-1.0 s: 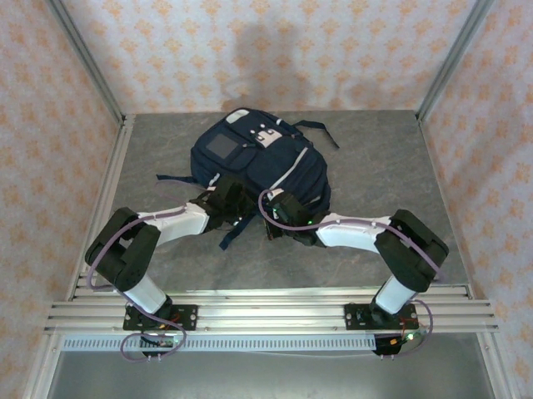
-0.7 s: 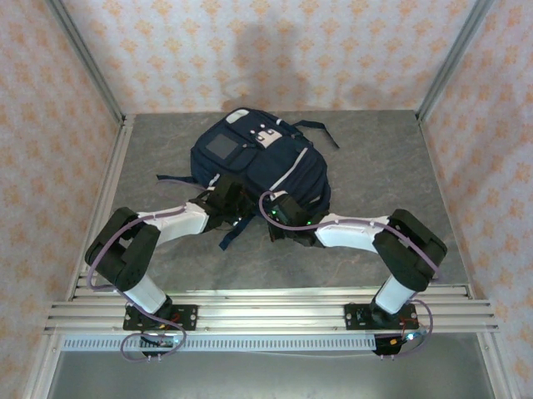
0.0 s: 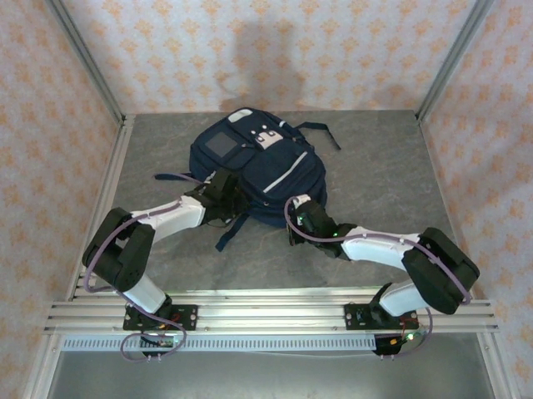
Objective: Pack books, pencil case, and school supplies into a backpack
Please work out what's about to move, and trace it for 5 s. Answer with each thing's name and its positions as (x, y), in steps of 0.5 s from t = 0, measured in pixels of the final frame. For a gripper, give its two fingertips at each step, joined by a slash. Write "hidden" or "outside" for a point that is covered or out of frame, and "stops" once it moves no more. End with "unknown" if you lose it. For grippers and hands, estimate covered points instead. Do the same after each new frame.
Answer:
navy blue backpack: (258, 165) (253, 168) (252, 170) (251, 170) (249, 171) (246, 171) (242, 172) (242, 172) (239, 173) (236, 174) (232, 175)
left gripper: (247, 202)/(244, 207) (234, 201)/(227, 211) (242, 207)/(230, 226) (244, 211)/(236, 222) (237, 212)/(232, 219) (222, 210)/(215, 220) (222, 209)/(209, 227) (229, 214)/(223, 223) (230, 214)/(224, 223) (230, 211)/(221, 226) (231, 209)/(218, 229)
right gripper: (287, 227)/(290, 224) (267, 229)/(270, 226) (259, 233)/(261, 229) (263, 233)/(265, 229) (271, 232)/(274, 229) (260, 231)/(263, 227) (242, 232)/(245, 229) (248, 232)/(251, 229) (250, 231)/(253, 227) (248, 229)/(251, 226) (247, 228)/(250, 224)

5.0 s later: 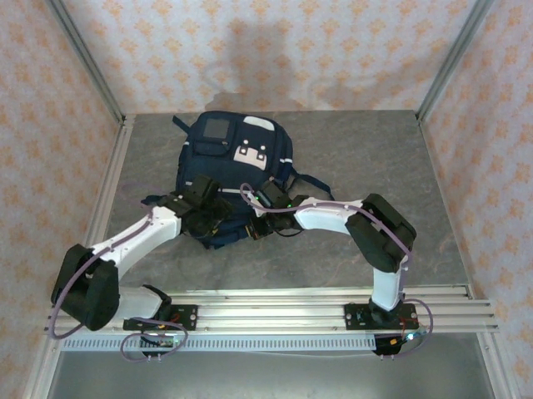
navy blue backpack: (232, 175) (232, 175) (232, 175) (235, 174) (249, 178) (257, 180) stops
left gripper: (231, 209)/(218, 229) (231, 214)/(222, 227) (217, 218)/(212, 226) (227, 215)/(219, 226) (251, 205)/(247, 217) (252, 197)/(244, 208) (226, 192)/(202, 201) (199, 187)/(161, 194) (192, 186)/(150, 192) stops
right gripper: (247, 228)/(250, 224) (249, 229)/(252, 225) (269, 213)/(272, 210) (285, 196)/(287, 193) (295, 187)/(297, 181) (311, 181)/(320, 178) (336, 179)/(359, 183) (361, 177)/(398, 187) (356, 187)/(397, 197) stops

